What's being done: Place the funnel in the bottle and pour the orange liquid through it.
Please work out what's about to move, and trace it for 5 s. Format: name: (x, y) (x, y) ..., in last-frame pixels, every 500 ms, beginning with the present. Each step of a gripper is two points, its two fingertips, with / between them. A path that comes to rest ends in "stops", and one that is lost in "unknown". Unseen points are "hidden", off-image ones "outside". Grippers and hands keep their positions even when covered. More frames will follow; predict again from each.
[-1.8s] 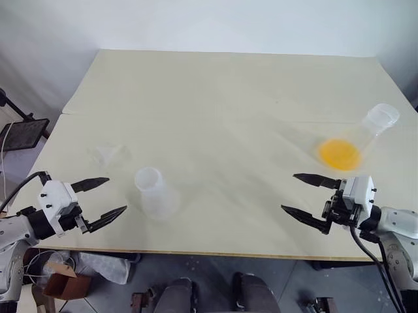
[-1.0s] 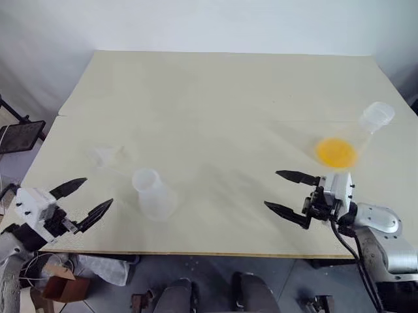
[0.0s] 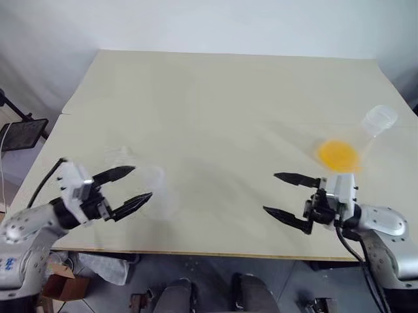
small translucent plastic flask: (156, 194) (165, 185) (195, 164) (221, 163) (247, 162) (252, 162) stops
clear funnel: (120, 157) hidden hidden hidden (127, 156) (123, 156) (120, 155) (118, 154) (119, 154) (120, 155) (130, 142)
large clear conical flask: (355, 140) (359, 142) (365, 145) (362, 143) (360, 142) stops
left gripper: (136, 167)/(153, 193) (163, 159)/(174, 181) (203, 138)/(210, 158) (226, 135)/(232, 158) (248, 132)/(254, 159) (189, 151)/(202, 172) (108, 182)/(132, 195) (78, 187)/(105, 195) (103, 169)/(123, 174) (129, 151)/(140, 153) (135, 141)/(137, 144)
right gripper: (273, 174)/(263, 207) (286, 180)/(272, 212) (301, 186)/(282, 216) (310, 188)/(286, 216) (318, 189)/(289, 216) (297, 183)/(274, 211) (269, 176)/(255, 208) (254, 171)/(243, 206) (258, 171)/(246, 204) (263, 171)/(248, 202) (275, 175)/(257, 205)

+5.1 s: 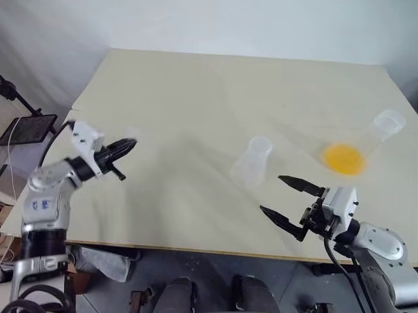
clear funnel: (133, 139) (222, 124) (245, 115) (251, 117) (260, 131) (262, 137) (265, 139) (259, 139) stops
left gripper: (135, 139)/(137, 142) (216, 126)/(217, 130) (236, 118)/(237, 121) (242, 120)/(242, 123) (253, 130)/(249, 138) (250, 114)/(240, 147) (191, 128)/(196, 158) (184, 135)/(194, 165) (189, 139)/(200, 169) stops
right gripper: (278, 176)/(259, 205) (309, 186)/(284, 211) (313, 189)/(285, 213) (311, 187)/(283, 211) (308, 185)/(280, 209) (314, 185)/(284, 208) (397, 207)/(371, 214) (417, 174)/(393, 172) (401, 141)/(367, 139) (391, 120)/(354, 119) (386, 116)/(356, 115)

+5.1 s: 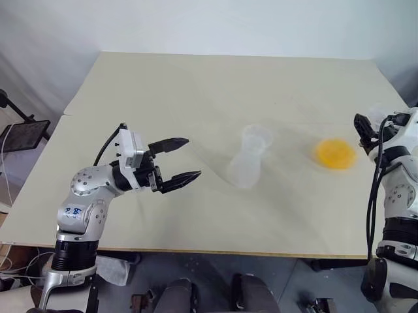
large clear conical flask: (353, 138) (338, 123) (330, 117) (323, 106) (311, 100) (307, 97) (308, 93) (311, 91) (318, 87) (323, 84) (322, 83)
left gripper: (189, 140)/(201, 171) (191, 139)/(202, 170) (194, 139)/(205, 171) (196, 140)/(206, 170) (198, 138)/(209, 169) (199, 138)/(210, 168) (199, 138)/(210, 168) (199, 138)/(210, 168) (198, 137)/(209, 168) stops
right gripper: (385, 116)/(357, 114) (358, 96)/(325, 102) (324, 92)/(300, 114) (300, 88)/(287, 120) (281, 91)/(278, 123) (273, 95)/(274, 127) (271, 93)/(272, 127) (271, 95)/(274, 129) (277, 93)/(279, 127) (282, 90)/(283, 125) (281, 91)/(283, 125)

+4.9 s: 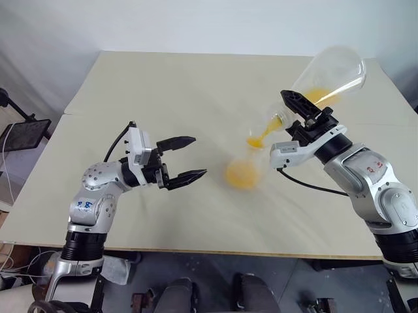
large clear conical flask: (323, 83) (321, 83) (320, 82) (319, 82) (319, 83) (319, 83) (319, 82) (338, 95) (352, 127) (356, 138) (355, 140)
left gripper: (196, 139)/(207, 170) (196, 138)/(206, 170) (194, 139)/(205, 170) (194, 139)/(205, 169) (194, 138)/(205, 169) (194, 139)/(206, 169) (195, 138)/(206, 168) (193, 139)/(204, 168) (194, 136)/(204, 166) (191, 136)/(202, 166) (166, 151)/(177, 179)
right gripper: (281, 91)/(283, 125) (280, 91)/(282, 125) (278, 90)/(281, 125) (275, 92)/(280, 127) (275, 94)/(280, 128) (275, 94)/(280, 128) (277, 90)/(280, 125) (345, 79)/(320, 89) (380, 104)/(351, 103) (393, 116)/(357, 116) (354, 171)/(333, 192)

